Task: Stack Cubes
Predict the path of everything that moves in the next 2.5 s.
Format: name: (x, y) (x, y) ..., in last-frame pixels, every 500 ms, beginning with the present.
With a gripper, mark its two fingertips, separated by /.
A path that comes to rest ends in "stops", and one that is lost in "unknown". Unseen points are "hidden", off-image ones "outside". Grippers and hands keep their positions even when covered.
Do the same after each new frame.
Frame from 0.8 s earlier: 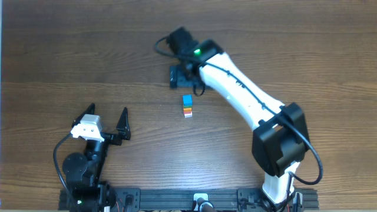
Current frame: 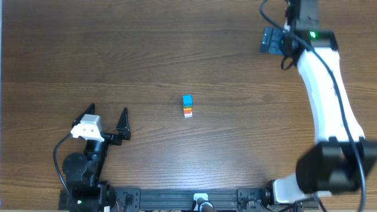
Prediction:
right gripper: (265, 44)/(300, 50) (278, 69)/(315, 77) (274, 95)/(311, 100) (267, 103)/(304, 106) stops

